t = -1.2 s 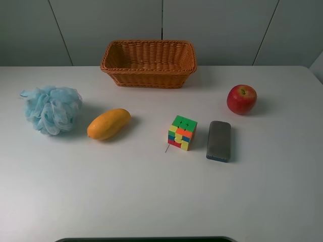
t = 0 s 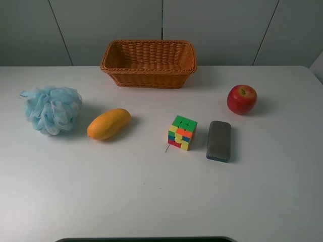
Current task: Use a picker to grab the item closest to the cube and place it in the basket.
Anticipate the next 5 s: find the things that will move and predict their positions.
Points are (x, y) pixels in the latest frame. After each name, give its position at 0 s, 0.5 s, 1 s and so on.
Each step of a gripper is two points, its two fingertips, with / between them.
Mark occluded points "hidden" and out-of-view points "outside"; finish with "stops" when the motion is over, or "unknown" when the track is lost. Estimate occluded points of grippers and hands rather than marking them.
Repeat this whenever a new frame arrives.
grey and blue board eraser: (219, 141) (219, 141) (219, 141) (219, 141) (219, 141) (219, 141) (218, 141) (219, 131) (220, 75) (195, 11) (159, 40)
black robot gripper: outside outside outside (208, 134)/(248, 136) (204, 143)/(242, 145) (202, 151)/(236, 152) (206, 151)/(230, 152) (207, 141)/(232, 141) (208, 82)/(234, 84) (183, 17)/(208, 18) (151, 52)/(170, 50)

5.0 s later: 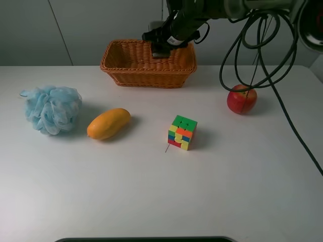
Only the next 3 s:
grey and blue board eraser: (159, 40) (160, 52) (162, 69) stops
black robot gripper: (151, 52)/(170, 50) (150, 55)/(172, 53) (153, 41)/(185, 37) (166, 12)/(202, 5) outside outside outside

